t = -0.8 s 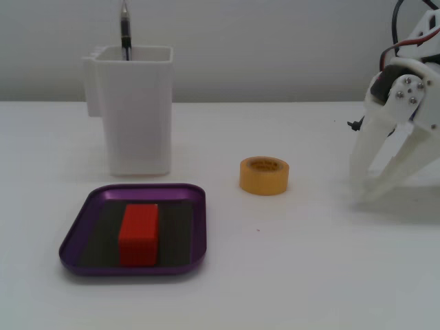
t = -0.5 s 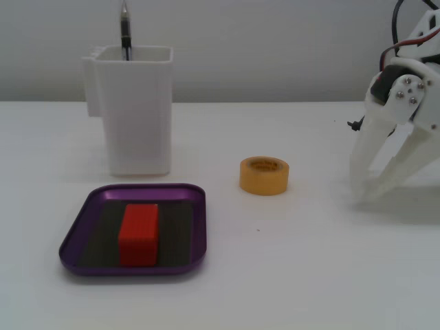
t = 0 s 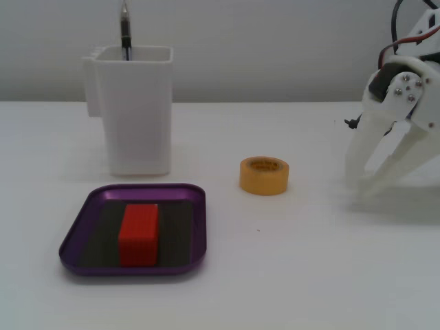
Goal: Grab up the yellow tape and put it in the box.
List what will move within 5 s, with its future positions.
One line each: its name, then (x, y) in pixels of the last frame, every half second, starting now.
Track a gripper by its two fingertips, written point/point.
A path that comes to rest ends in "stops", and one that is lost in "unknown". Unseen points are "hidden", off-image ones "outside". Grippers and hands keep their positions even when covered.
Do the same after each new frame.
yellow tape roll: (264, 175) (264, 175) (264, 175) (264, 175) (264, 155) (255, 132) (208, 162) (165, 173) (147, 193) (125, 206) (125, 206)
white robot gripper: (351, 187)/(360, 195) (323, 155)/(330, 165) (285, 128)/(317, 143) (264, 154)/(314, 166) (266, 157)/(303, 166) (266, 133)/(283, 146) (220, 162)/(239, 180) (177, 174)/(195, 189) (163, 175)/(186, 185) (155, 139)/(206, 155) outside

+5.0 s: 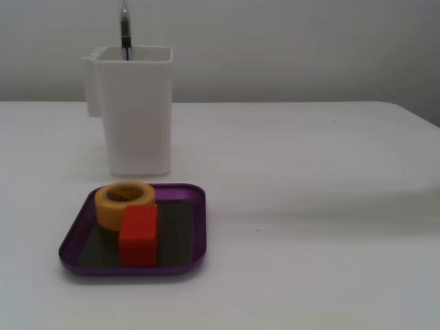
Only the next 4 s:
white robot gripper: outside (300, 60)/(331, 99) (314, 112)/(334, 137) (327, 163)/(338, 174) (330, 173)/(338, 181) stops

